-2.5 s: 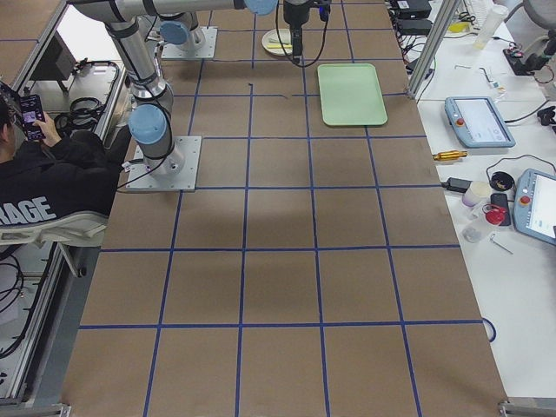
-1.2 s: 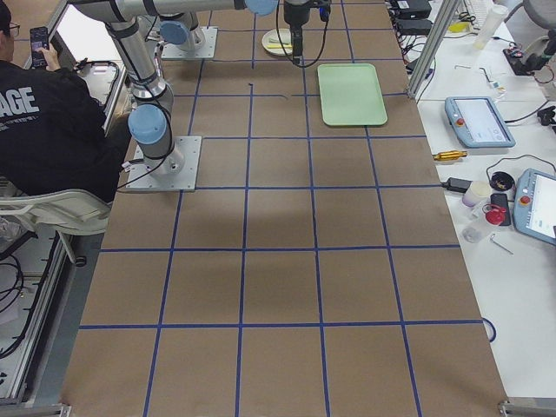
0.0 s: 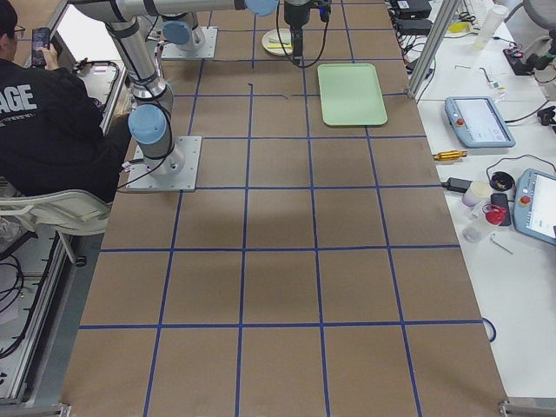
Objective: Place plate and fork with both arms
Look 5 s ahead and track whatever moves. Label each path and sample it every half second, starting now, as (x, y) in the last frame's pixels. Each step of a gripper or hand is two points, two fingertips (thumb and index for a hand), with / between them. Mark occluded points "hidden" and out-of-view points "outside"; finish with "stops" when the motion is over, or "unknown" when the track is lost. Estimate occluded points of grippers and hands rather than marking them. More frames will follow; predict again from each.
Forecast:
round white plate: (282, 42) (282, 42) (282, 42) (290, 43) (305, 45) (320, 48) (339, 69) (355, 87) stops
yellow fork: (282, 46) (282, 46) (282, 46) (290, 47) (304, 49) (319, 52) (338, 73) (354, 91) stops
pale green spoon: (281, 40) (281, 40) (281, 40) (288, 41) (302, 43) (317, 46) (335, 67) (351, 85) stops
black smartphone: (41, 47) (39, 48) (37, 49) (37, 50) (38, 52) (38, 53) (22, 51) (9, 49) hidden hidden hidden
human hand: (40, 49)/(51, 44) (39, 49)/(50, 45) (37, 50)/(48, 46) (36, 51)/(48, 47) (36, 52)/(48, 49) (36, 53)/(47, 50) (23, 49)/(32, 47) (11, 46)/(19, 43) outside outside outside
robot's left gripper: outside (292, 8)/(293, 18) (282, 26)/(283, 32) (281, 34)/(281, 35) (287, 33)/(288, 33) (314, 39)/(315, 39) (344, 62)/(344, 62) (348, 76)/(349, 76) (348, 64)/(351, 67) (330, 22)/(335, 31) outside/(307, 6)

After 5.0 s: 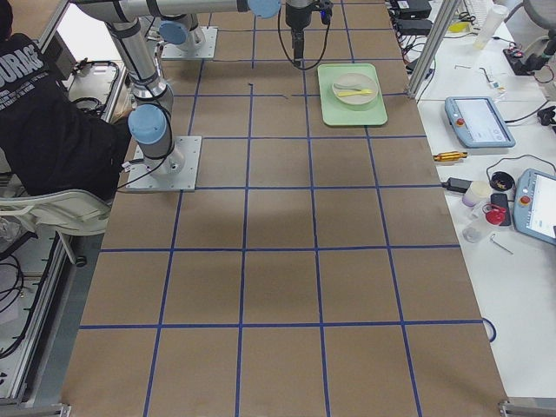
black smartphone: hidden hidden hidden hidden hidden hidden hidden hidden hidden (37, 61) (58, 78)
robot's right gripper: (296, 49)/(297, 66) (305, 53)/(307, 69) (337, 64)/(341, 79) (356, 81)/(360, 94) (355, 88)/(357, 98) (351, 89)/(353, 97) (350, 88)/(353, 95) (347, 91)/(349, 98) (347, 93)/(348, 99) (347, 95)/(348, 98) (350, 91)/(351, 94)

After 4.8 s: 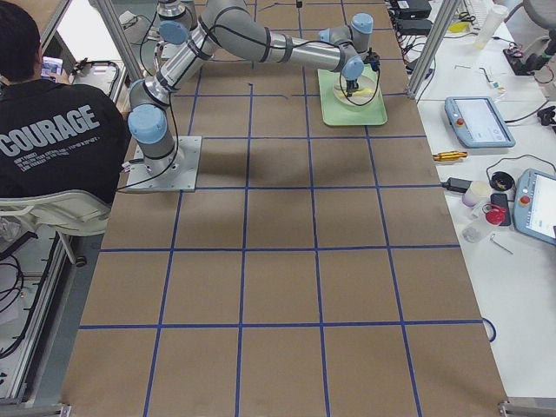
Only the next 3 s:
yellow fork: (354, 92) (357, 94) (356, 107) (355, 114) stops
black smartphone: (51, 72) (61, 82) hidden hidden (57, 88) hidden (55, 83)
robot's right gripper: (348, 93)/(349, 96) (356, 93)/(357, 97) (351, 109)/(351, 113) (348, 110)/(349, 117) (337, 85)/(340, 100) (308, 63)/(309, 78) (289, 63)/(289, 79)

